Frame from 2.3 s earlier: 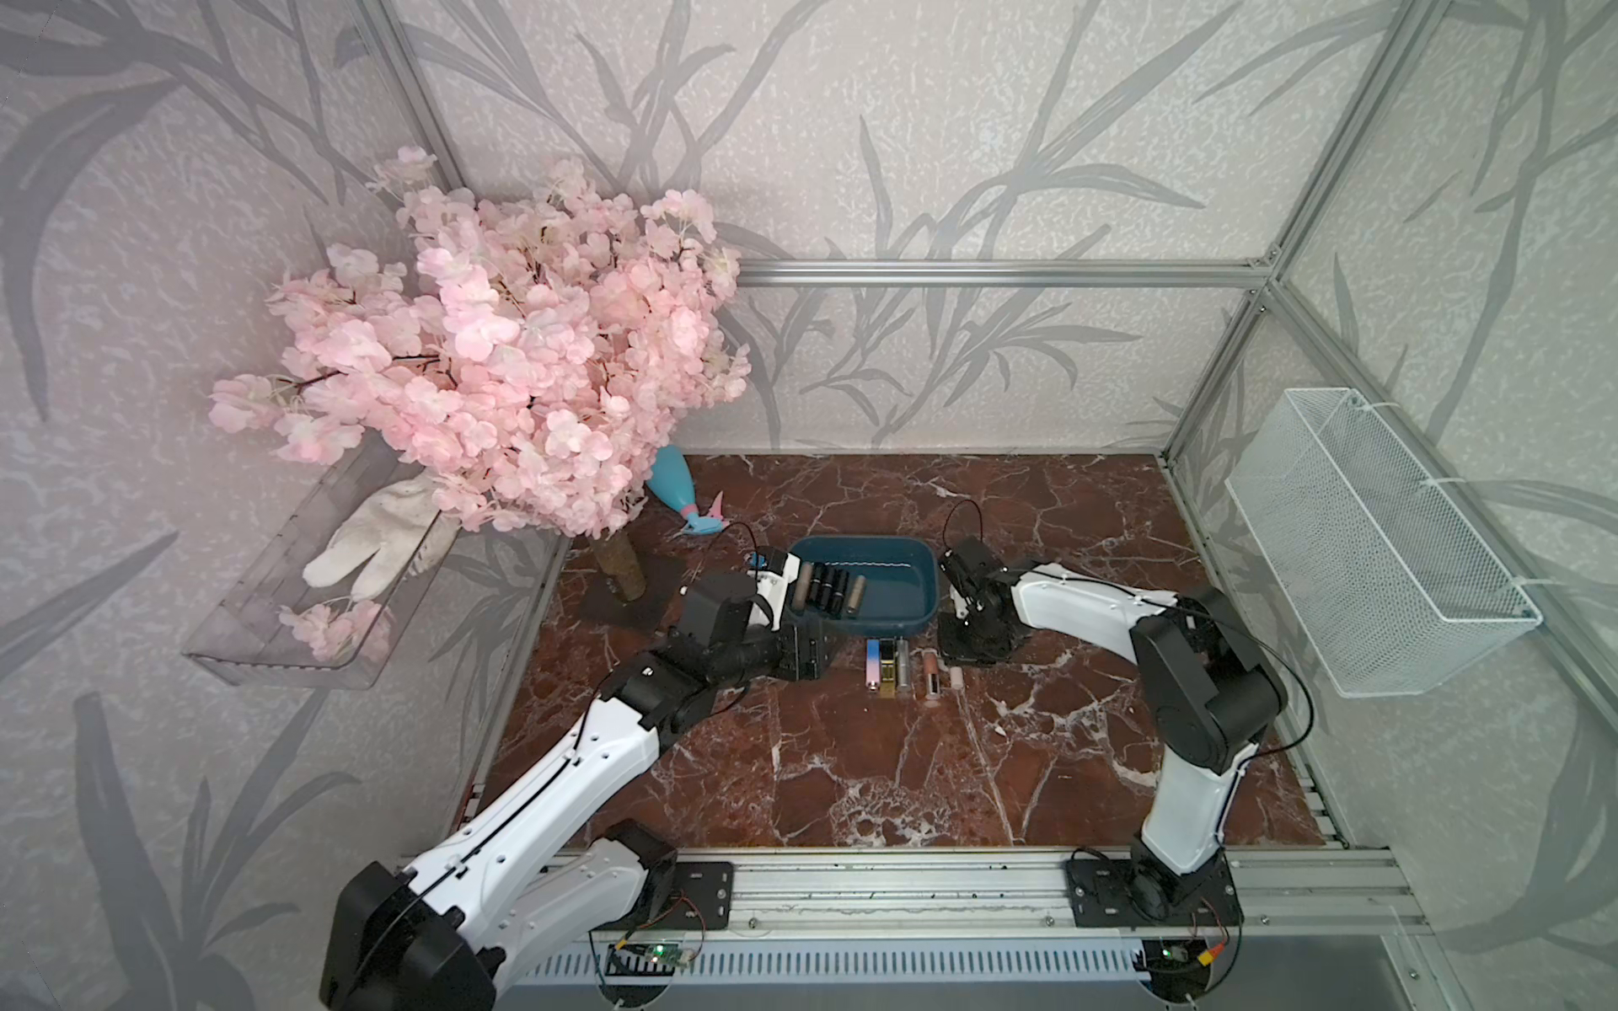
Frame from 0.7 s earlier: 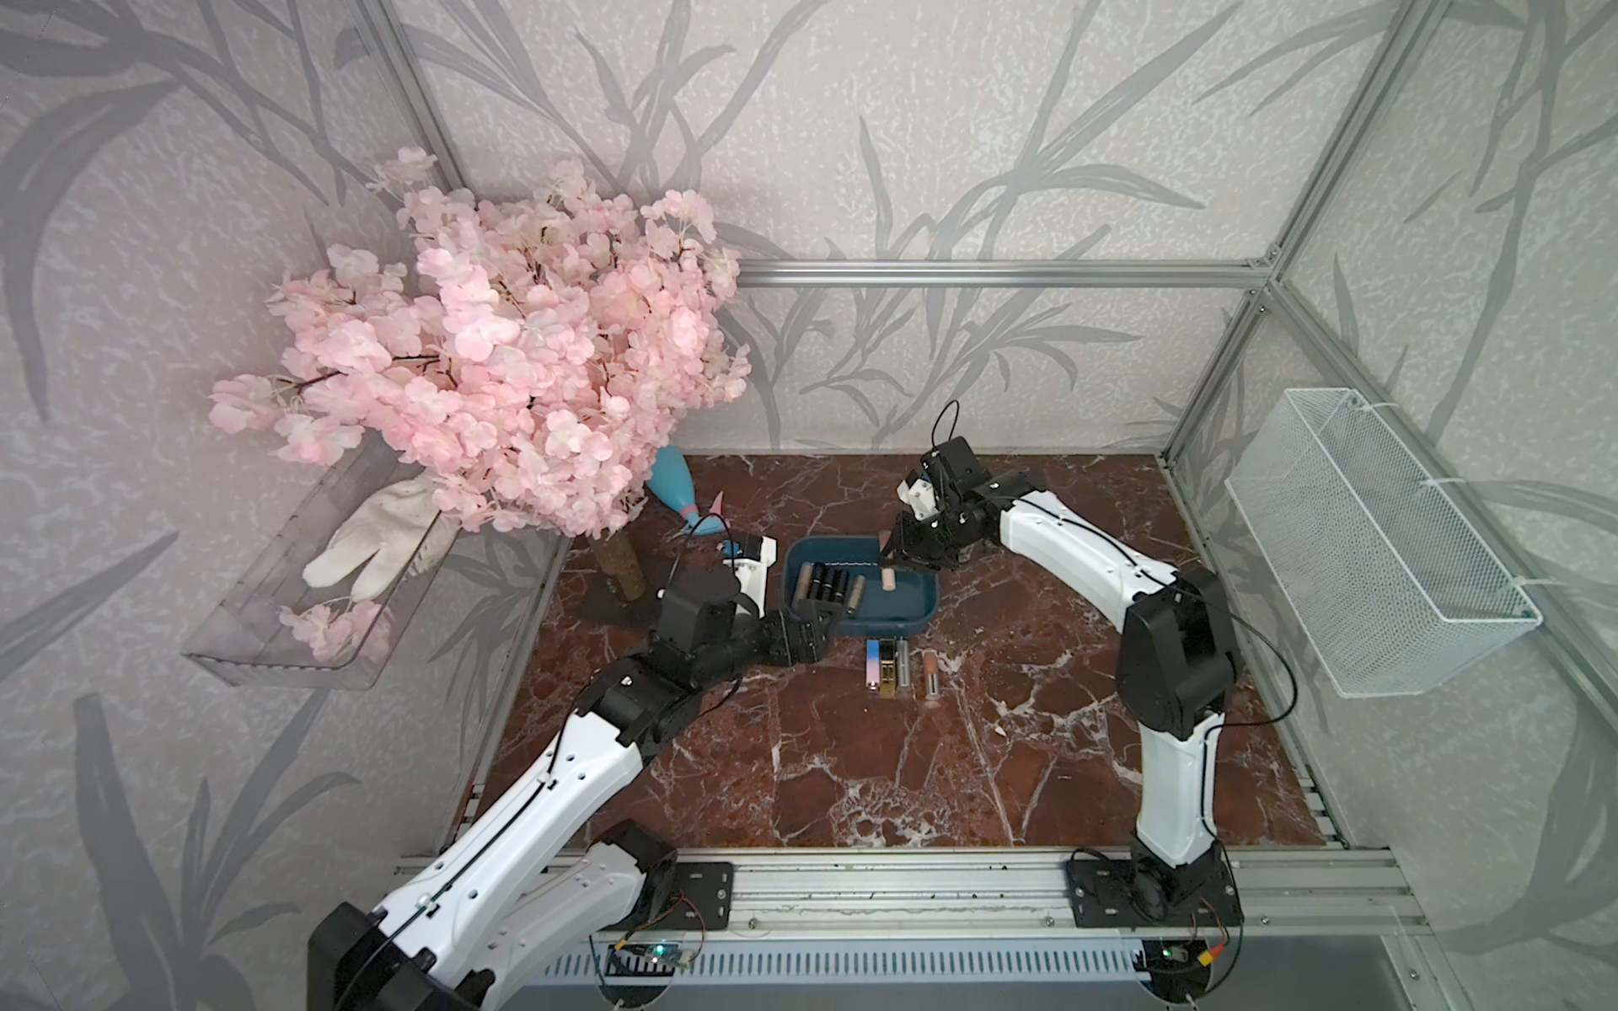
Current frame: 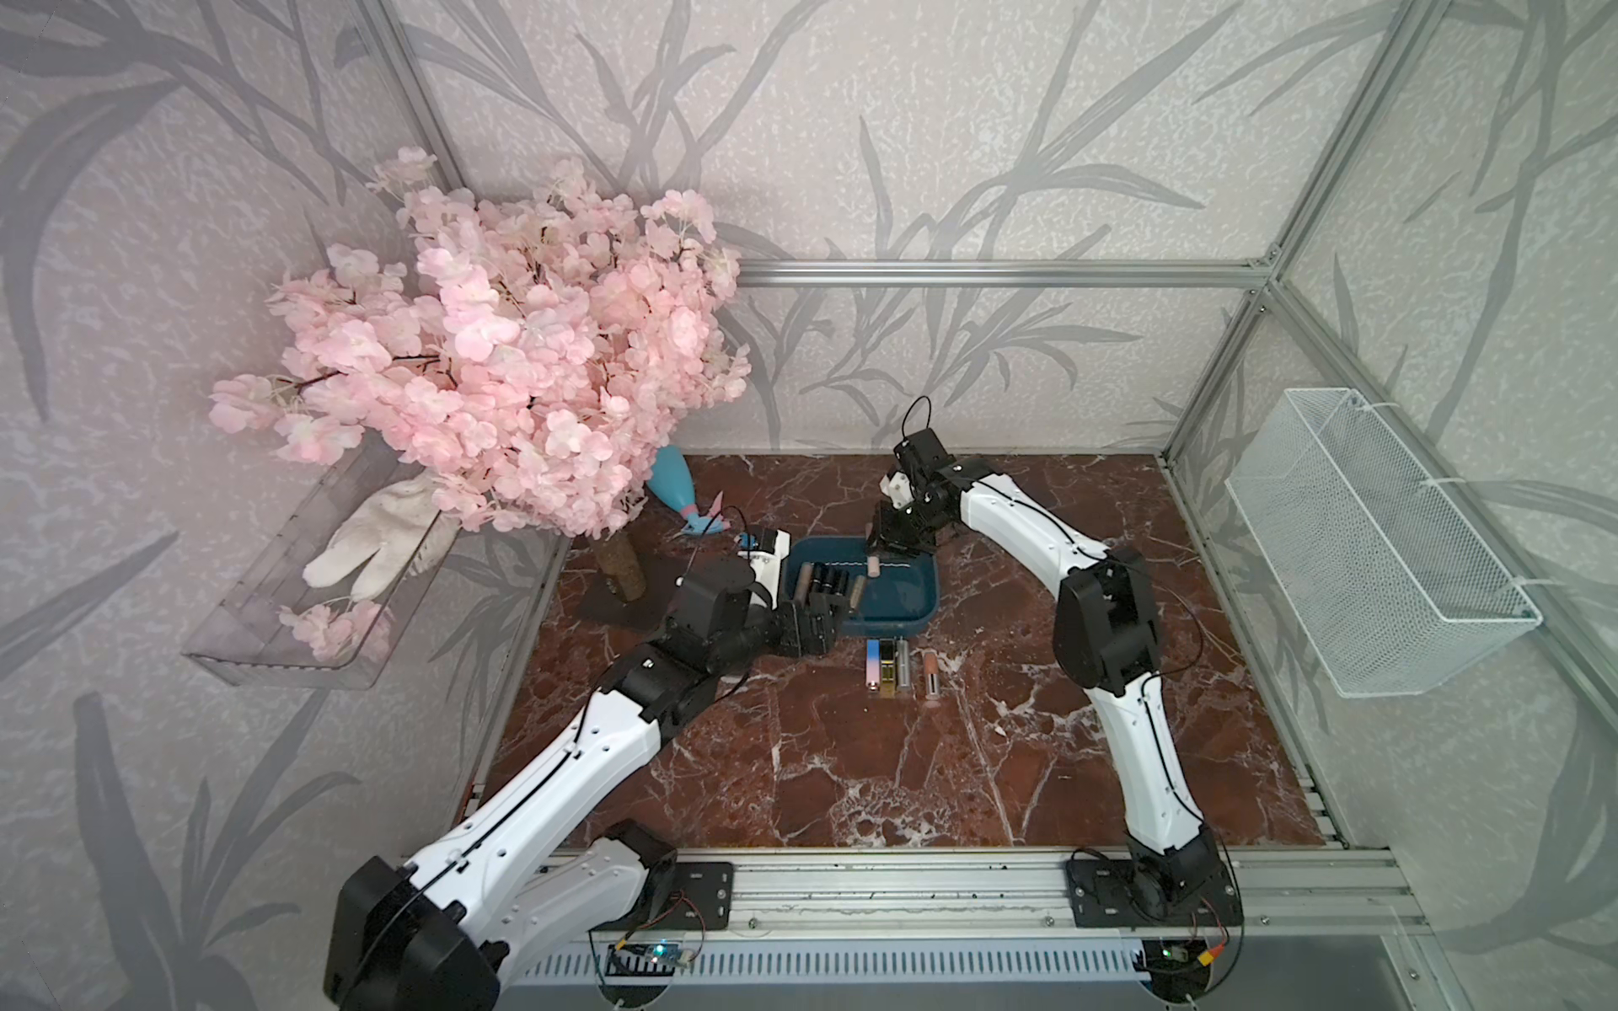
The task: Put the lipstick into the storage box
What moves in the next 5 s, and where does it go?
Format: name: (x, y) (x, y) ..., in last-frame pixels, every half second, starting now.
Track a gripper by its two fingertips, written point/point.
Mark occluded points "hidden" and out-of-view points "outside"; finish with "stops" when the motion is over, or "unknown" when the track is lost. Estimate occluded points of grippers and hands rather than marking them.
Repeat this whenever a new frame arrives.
pale pink lipstick: (872, 561) (882, 589) (879, 593) stops
robot's left gripper: (792, 599)/(848, 605) (808, 598)/(861, 608) (798, 597)/(852, 610) (785, 604)/(841, 617) (783, 606)/(840, 619) (786, 602)/(842, 615) (789, 598)/(844, 607) (793, 600)/(847, 604) (832, 619)/(882, 638) (848, 658)/(893, 702) (836, 662)/(880, 709)
robot's right gripper: (866, 551)/(875, 553) (875, 580)/(884, 583) (873, 586)/(882, 589) (861, 583)/(874, 587) (855, 582)/(874, 588) (852, 570)/(873, 577) (848, 545)/(868, 553) (865, 555)/(888, 559) (921, 612)/(948, 612) (935, 657)/(963, 655) (917, 672)/(944, 669)

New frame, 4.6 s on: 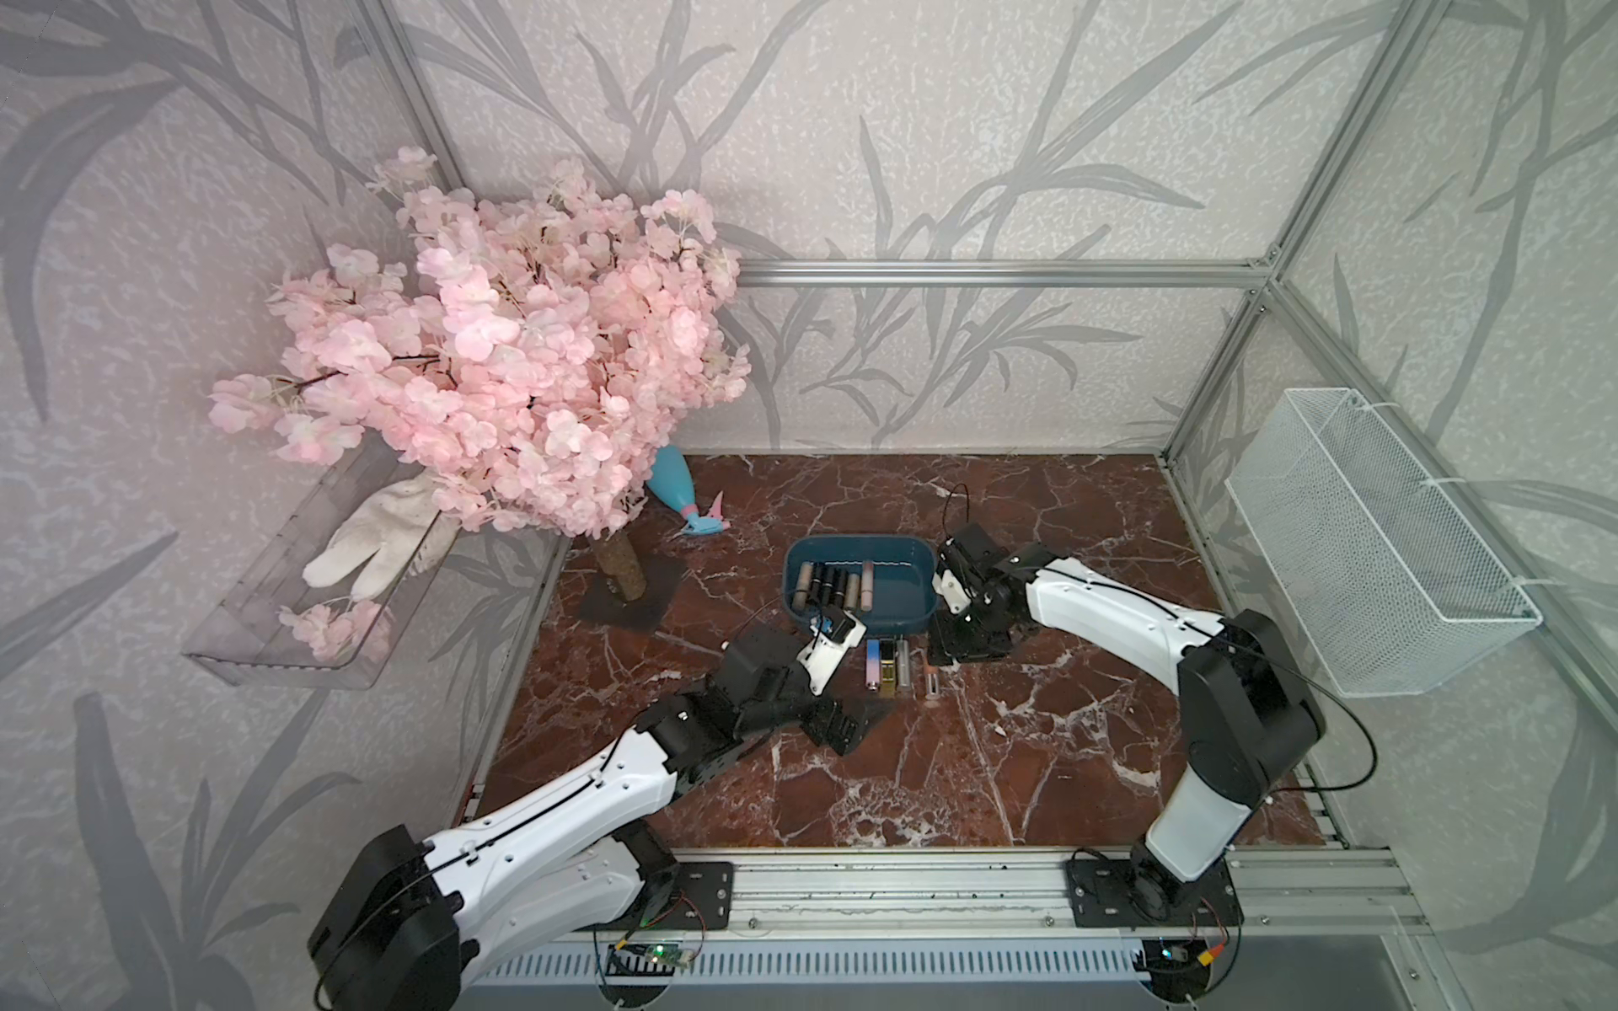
coral lip gloss with silver cap: (930, 675) (930, 675) (934, 670) (938, 666) (934, 651) (901, 602) (876, 582) stops
robot's left gripper: (846, 661)/(889, 706) (835, 662)/(880, 710) (831, 661)/(876, 709) (830, 656)/(876, 703) (829, 644)/(877, 688) (818, 625)/(871, 667) (792, 613)/(849, 641) stops
robot's right gripper: (929, 660)/(956, 659) (918, 674)/(944, 672) (923, 675)/(940, 671) (932, 673)/(945, 671) (923, 645)/(936, 644) (892, 586)/(903, 591) (867, 569)/(876, 576) (874, 562)/(883, 569) stops

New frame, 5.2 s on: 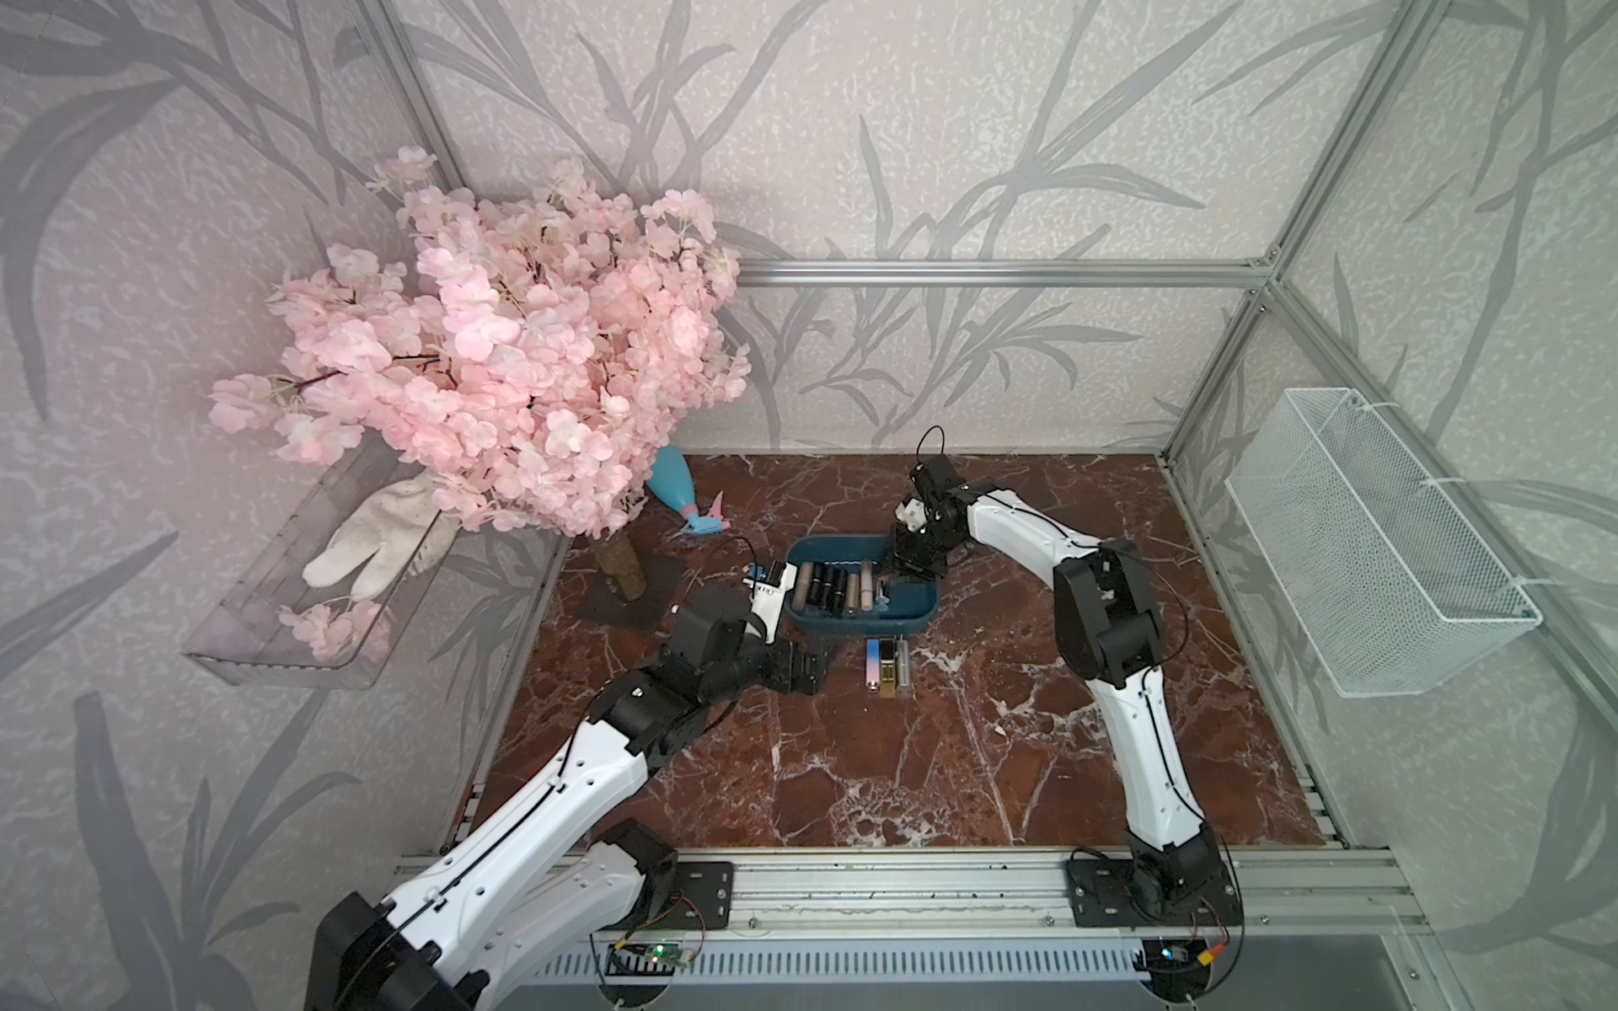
slim silver lipstick: (905, 665) (905, 665) (905, 665) hidden hidden hidden (903, 665) (911, 655) (926, 639) (929, 600) (898, 563)
robot's left gripper: (784, 622)/(840, 641) (784, 620)/(839, 640) (797, 620)/(849, 644) (806, 662)/(857, 689) (790, 657)/(843, 685) (786, 660)/(839, 689) (780, 663)/(834, 691) (779, 663)/(833, 691) (793, 655)/(847, 681) (805, 635)/(859, 659) (787, 631)/(844, 653)
robot's right gripper: (876, 573)/(890, 579) (871, 569)/(885, 576) (896, 551)/(916, 556) (908, 659)/(933, 654) (896, 685)/(922, 678) (896, 681)/(921, 673) (891, 665)/(915, 658) (899, 663)/(912, 659) (907, 661)/(920, 658) (920, 582)/(932, 584) (892, 552)/(905, 555)

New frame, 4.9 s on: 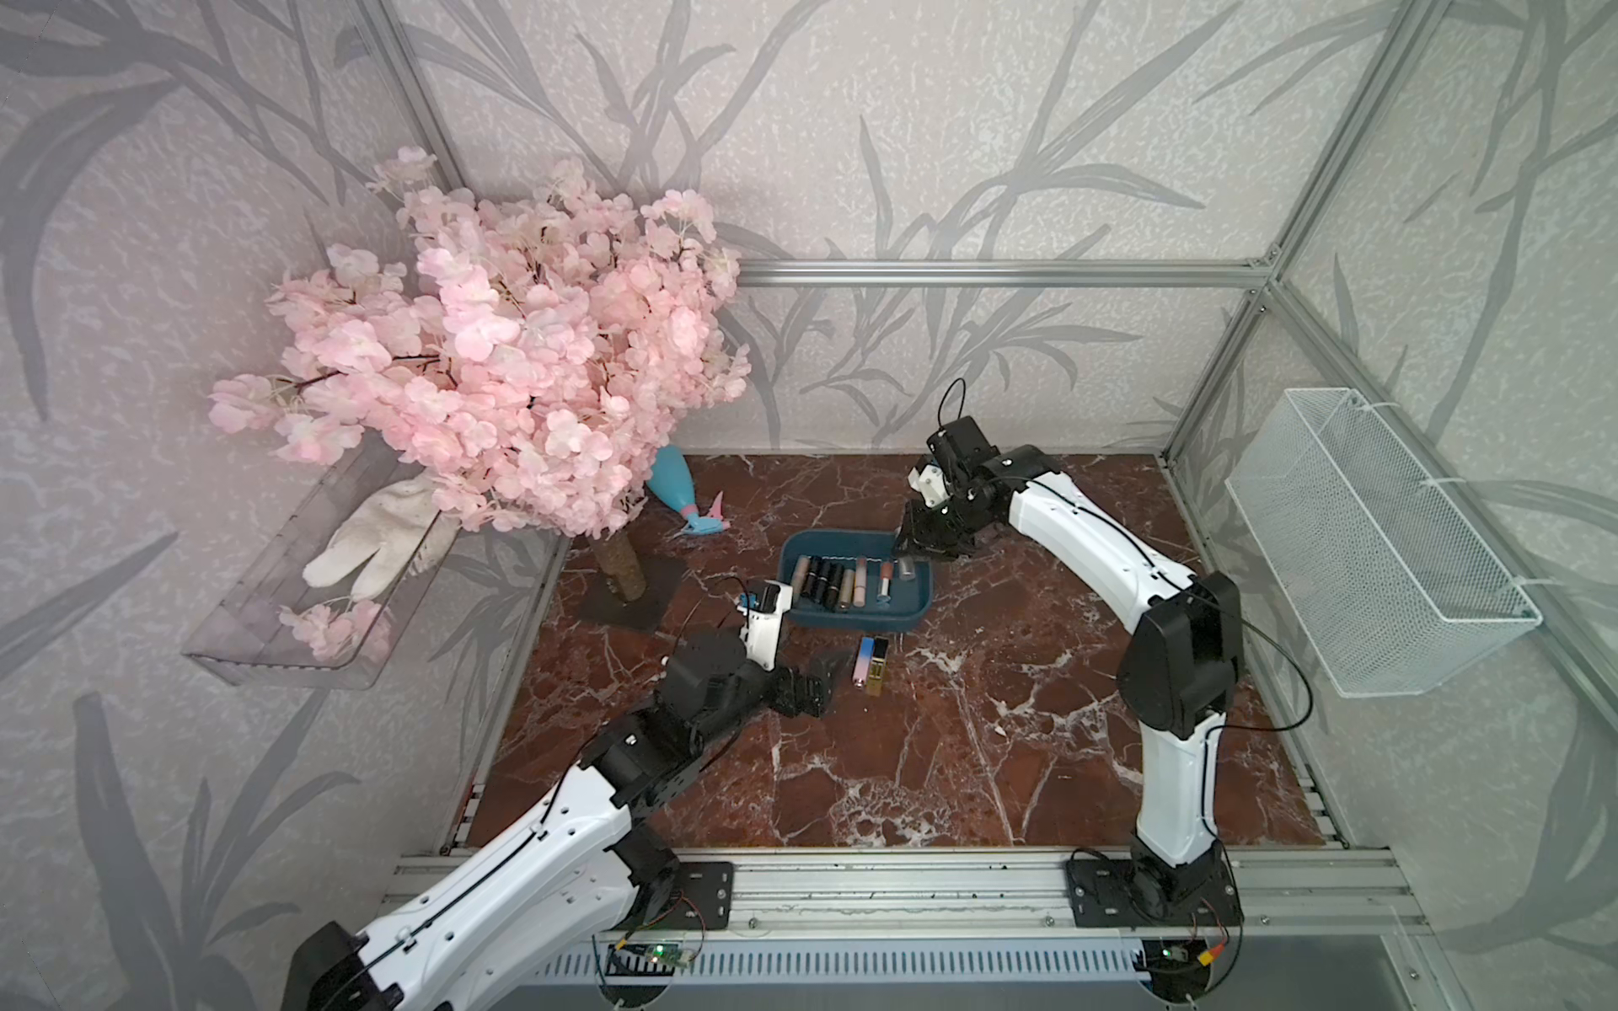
slim silver lipstick: (903, 561) (882, 569) (872, 576) (872, 583) (872, 586) (871, 585) (870, 584) hidden hidden hidden hidden
robot's left gripper: (790, 630)/(846, 652) (778, 634)/(837, 654) (763, 639)/(823, 657) (759, 641)/(820, 659) (758, 640)/(818, 658) (766, 633)/(826, 651) (767, 631)/(825, 647) (759, 635)/(817, 651) stops
robot's right gripper: (895, 552)/(907, 555) (872, 563)/(885, 565) (863, 571)/(875, 572) (864, 579)/(880, 581) (864, 584)/(881, 585) (869, 566)/(891, 568) (876, 649)/(904, 643) (866, 687)/(897, 676) (858, 684)/(888, 673) (865, 666)/(896, 657) (874, 668)/(902, 659)

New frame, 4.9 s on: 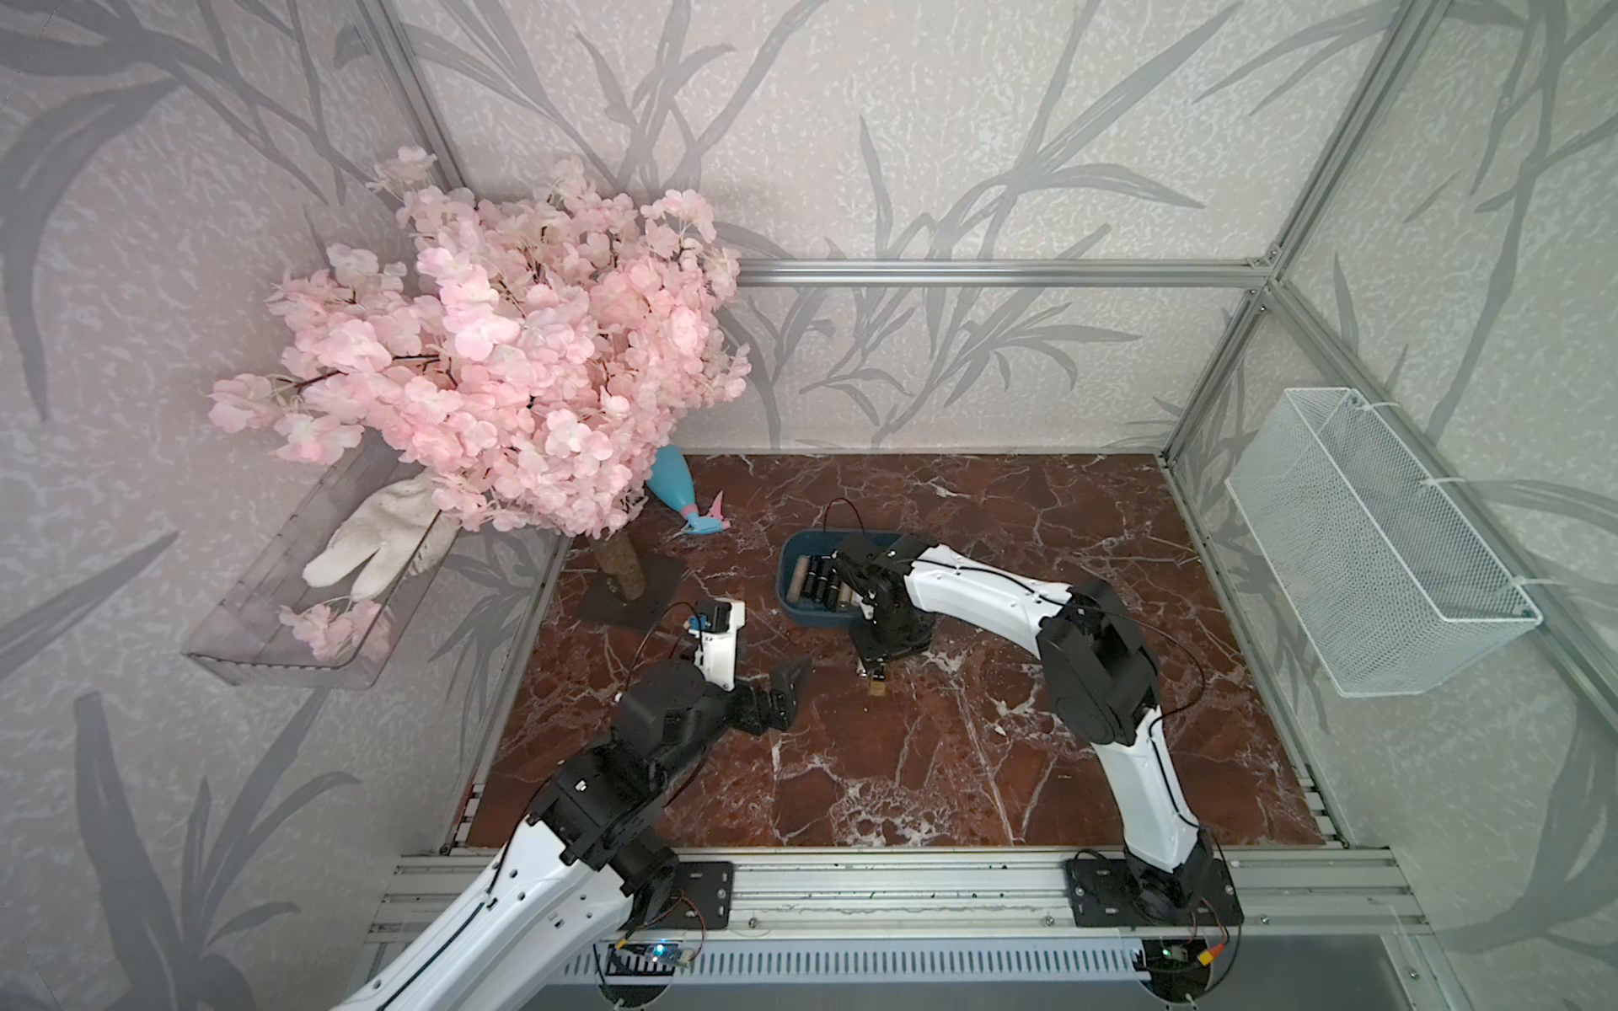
black and gold lipstick: (875, 670) (886, 664) (895, 660) (895, 660) (895, 660) (895, 662) (900, 647) (904, 565) (912, 547) (905, 561) (904, 571)
robot's right gripper: (869, 666)/(899, 656) (888, 678)/(914, 669) (871, 655)/(895, 645) (879, 669)/(902, 658) (883, 667)/(896, 661) (883, 674)/(895, 669) (886, 655)/(898, 653) (897, 562)/(908, 565) (900, 546)/(913, 548) (894, 562)/(906, 561) (899, 574)/(911, 574)

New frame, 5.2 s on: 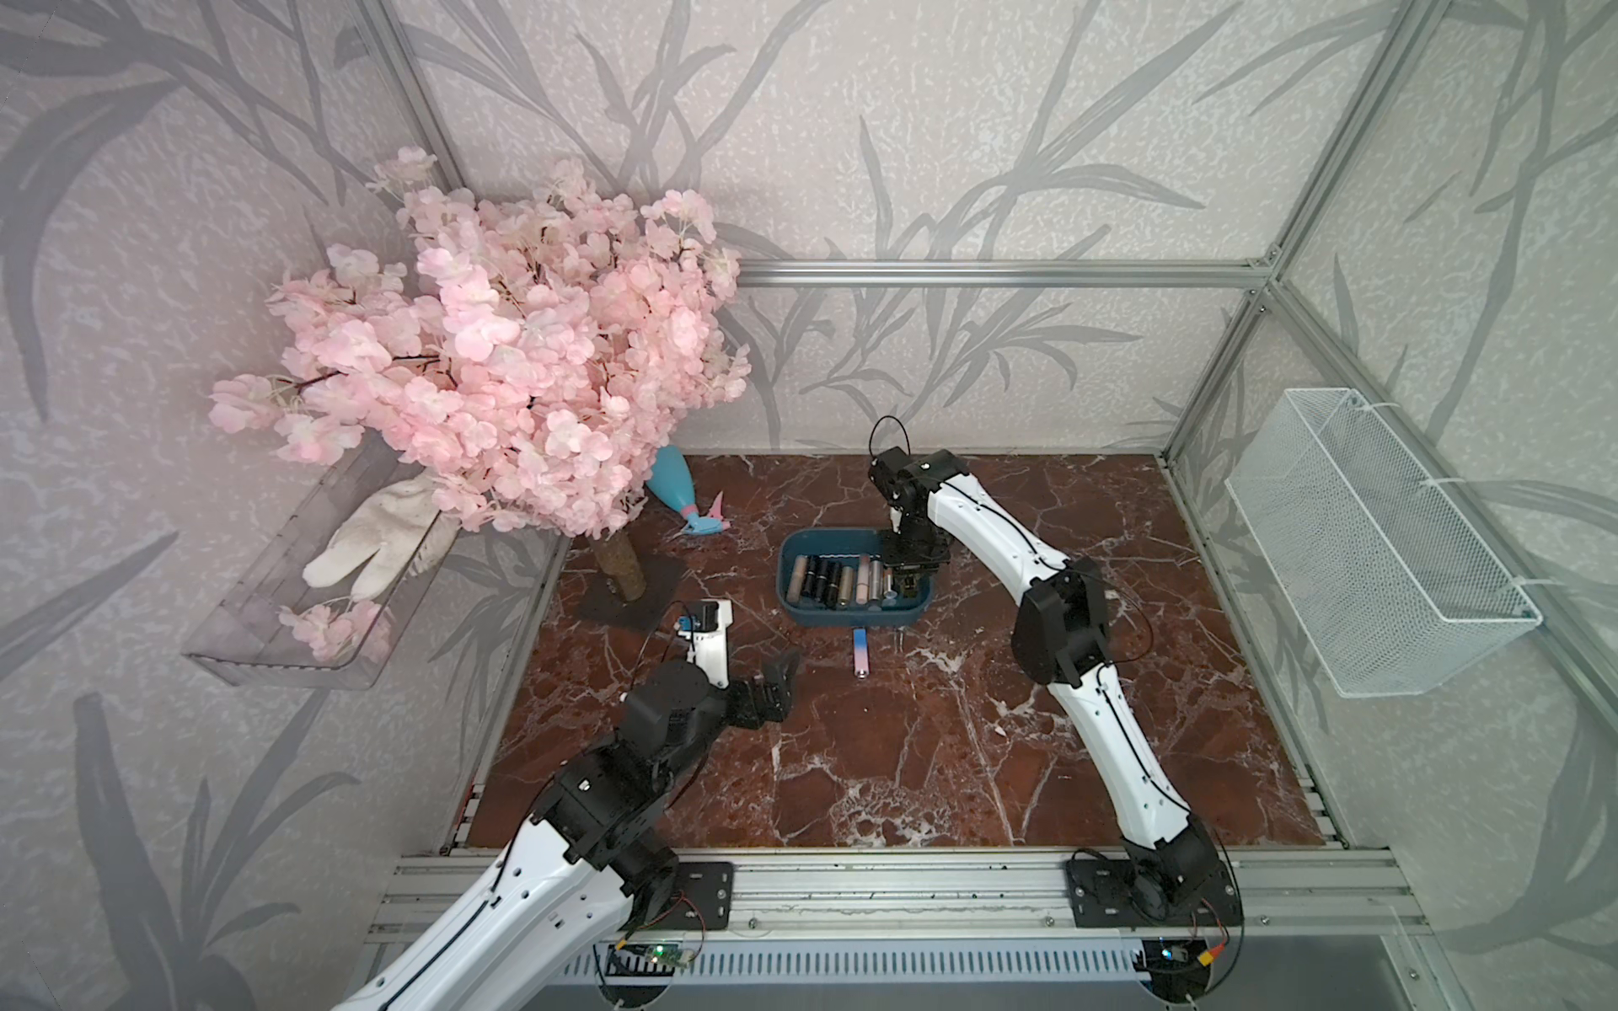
robot's left gripper: (735, 646)/(796, 653) (733, 645)/(794, 652) (735, 645)/(797, 652) (738, 643)/(799, 649) (747, 631)/(808, 637) (749, 643)/(807, 651) (732, 680)/(788, 689) stops
robot's right gripper: (898, 579)/(911, 578) (895, 589)/(907, 588) (885, 587)/(903, 587) (881, 571)/(900, 571) (876, 568)/(907, 562) (863, 644)/(900, 629) (846, 675)/(880, 662) (840, 666)/(872, 654) stops

